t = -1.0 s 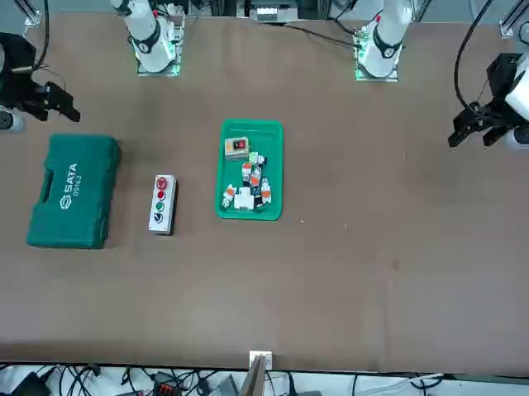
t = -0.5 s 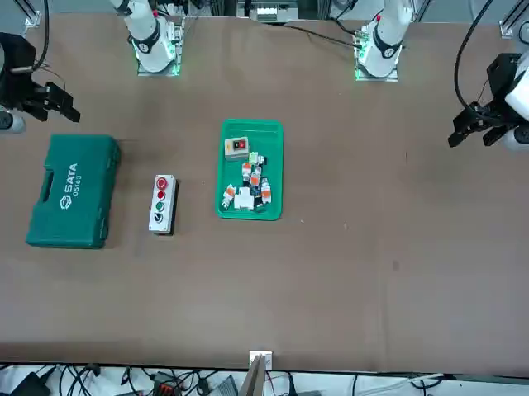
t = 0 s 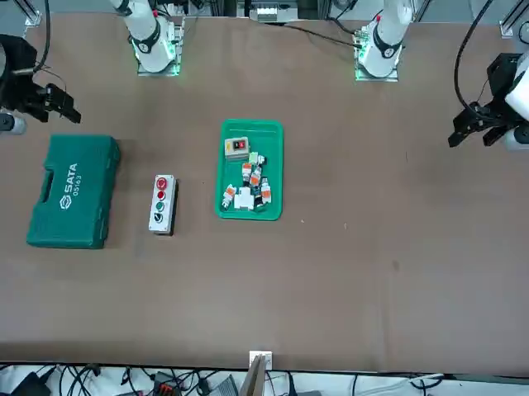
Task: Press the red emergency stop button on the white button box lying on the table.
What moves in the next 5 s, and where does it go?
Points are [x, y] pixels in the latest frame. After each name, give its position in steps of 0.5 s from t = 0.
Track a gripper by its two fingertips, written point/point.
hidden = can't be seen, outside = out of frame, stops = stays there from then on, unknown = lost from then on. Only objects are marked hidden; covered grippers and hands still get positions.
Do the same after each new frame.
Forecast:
left gripper: [79, 123]/[81, 117] [83, 130]/[85, 124] [79, 131]/[81, 126] [94, 136]/[95, 130] [118, 146]/[120, 142] [151, 174]/[153, 170] [155, 178]/[157, 174] [160, 182]/[161, 179] [161, 184]/[162, 181] stops

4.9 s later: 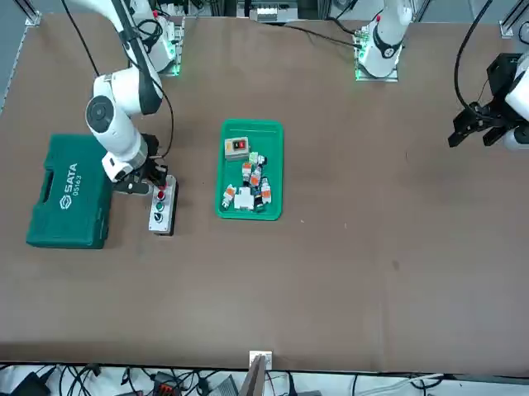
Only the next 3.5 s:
left gripper: [163, 186]/[164, 182] [163, 186]/[164, 182] [164, 186]/[165, 183] [163, 185]/[165, 182] [159, 180]/[160, 176] [146, 173]/[148, 168] [124, 162]/[125, 157] [91, 145]/[93, 139]

